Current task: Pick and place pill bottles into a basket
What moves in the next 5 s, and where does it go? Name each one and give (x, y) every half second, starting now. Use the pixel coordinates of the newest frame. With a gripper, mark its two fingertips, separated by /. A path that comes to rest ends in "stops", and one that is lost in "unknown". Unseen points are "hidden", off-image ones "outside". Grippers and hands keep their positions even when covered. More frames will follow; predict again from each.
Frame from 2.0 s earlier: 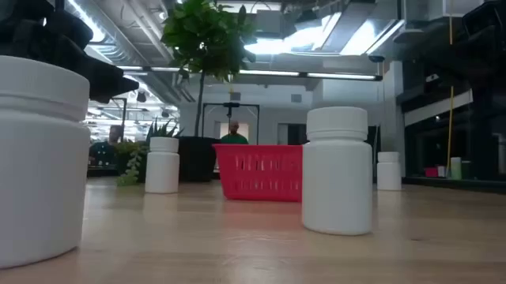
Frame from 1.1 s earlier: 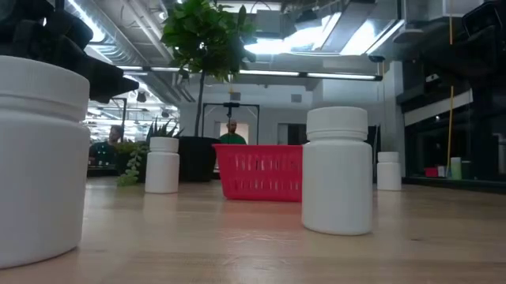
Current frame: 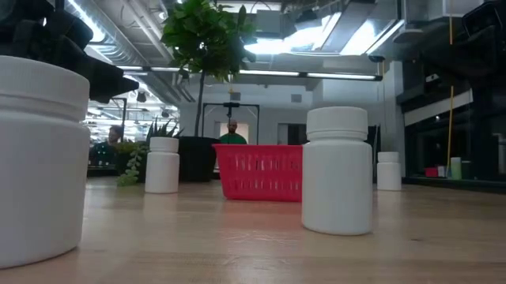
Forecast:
robot's left gripper: (138, 84)/(123, 73) (138, 84)/(123, 73) (138, 84)/(123, 73) (138, 84)/(123, 74) (142, 44)/(140, 32) (108, 45)/(115, 27) (117, 26)/(121, 7) (119, 27)/(122, 8) (123, 35)/(129, 19) (124, 39)/(130, 22) (124, 41)/(130, 23)
robot's right gripper: (424, 56)/(420, 58) (424, 56)/(420, 58) (424, 56)/(420, 58) (424, 52)/(420, 54) (399, 27)/(398, 30) (401, 53)/(402, 55) (350, 61)/(351, 63) (348, 87)/(350, 89) (398, 104)/(407, 109) (383, 142)/(406, 143) (375, 171)/(395, 166)

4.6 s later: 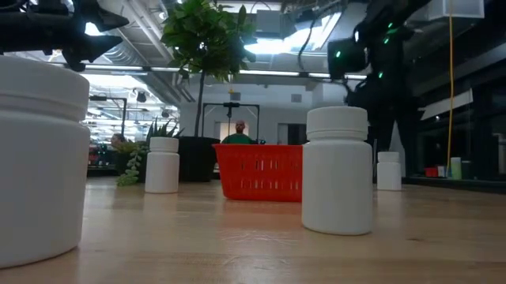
white pill bottle: (389, 171) (382, 167) (375, 163) (364, 156) (340, 136) (316, 115) (311, 144) (315, 159) hidden (315, 167) (315, 167)
red plastic basket: (282, 173) (282, 173) (282, 173) (282, 173) (282, 173) (282, 173) (283, 173) (285, 173) (293, 173) stops
robot's left gripper: (123, 39)/(129, 23) (125, 41)/(130, 24) (125, 42)/(131, 25) (125, 42)/(132, 26) (132, 50)/(138, 36) (133, 52)/(140, 40) (133, 52)/(140, 39) (134, 51)/(140, 39) (134, 51)/(140, 39) (134, 52)/(140, 40) (136, 60)/(142, 49)
robot's right gripper: (383, 154)/(404, 150) (375, 171)/(395, 166) (383, 169)/(392, 166) (347, 137)/(355, 138) (316, 46)/(322, 57) (316, 105)/(321, 111) (307, 133)/(312, 137) (319, 153)/(324, 154) (313, 153)/(324, 155) (273, 97)/(291, 106) (268, 101)/(288, 106)

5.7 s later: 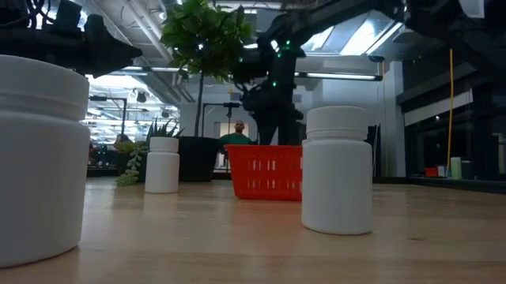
white pill bottle: hidden hidden hidden hidden (290, 134) (270, 72) (270, 92) (278, 141) (283, 161) (287, 164) (286, 166)
robot's right gripper: (263, 150)/(280, 150) (257, 158)/(275, 158) (258, 168)/(273, 169) (265, 168)/(272, 168) (288, 132)/(294, 134) (275, 42)/(280, 53) (268, 93)/(272, 100) (283, 151)/(285, 153) (284, 166)/(286, 166) (289, 171)/(293, 171) (287, 161)/(296, 162)

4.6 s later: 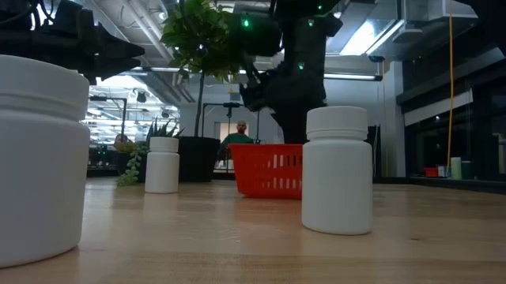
white pill bottle: hidden hidden hidden hidden hidden hidden hidden hidden hidden (446, 87) (342, 99)
robot's left gripper: (141, 62)/(145, 52) (141, 63)/(145, 52) (142, 67)/(145, 57) (141, 45)/(141, 27) (143, 47)/(143, 37) (144, 63)/(145, 57) (144, 72)/(144, 67) stops
robot's right gripper: (291, 174)/(296, 173) (279, 148)/(288, 151) (188, 46)/(200, 67) (219, 42)/(231, 54) outside/(353, 19) outside outside outside outside (410, 51)/(415, 69) (260, 54)/(270, 67)

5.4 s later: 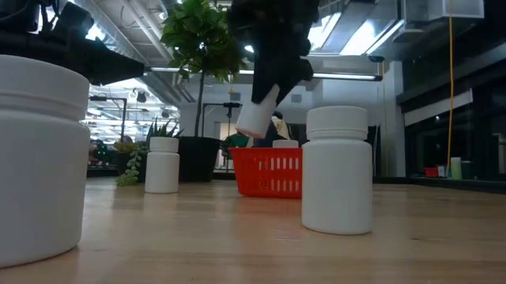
white pill bottle: (259, 108) (261, 143) (262, 162) (261, 165) stops
robot's right gripper: (256, 103)/(264, 111) (259, 144)/(267, 146) (262, 162)/(269, 162) (246, 150)/(263, 152) (291, 40)/(291, 59) outside outside/(292, 37) (292, 94)/(310, 118) (298, 154)/(330, 151) (340, 173)/(367, 166) (327, 171)/(349, 167)

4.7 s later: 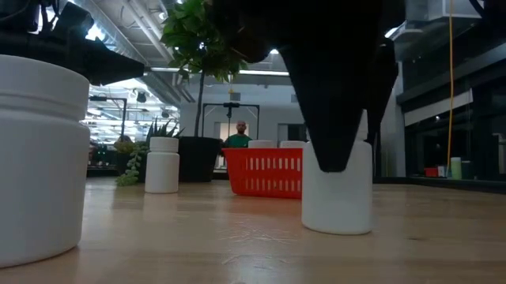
white pill bottle: (337, 171) (323, 143) (293, 85) (279, 75) (278, 109) (278, 135) (270, 135) (264, 148) (256, 161) (254, 164) (254, 165)
robot's right gripper: (332, 173)/(359, 166) (339, 168)/(352, 167) (294, 42)/(312, 58) (272, 77)/(285, 82) (271, 107)/(282, 109) (273, 132)/(284, 131) (267, 133)/(279, 133) (262, 148)/(273, 147) (254, 153)/(271, 151) (241, 133)/(261, 138) (164, 59)/(189, 82)

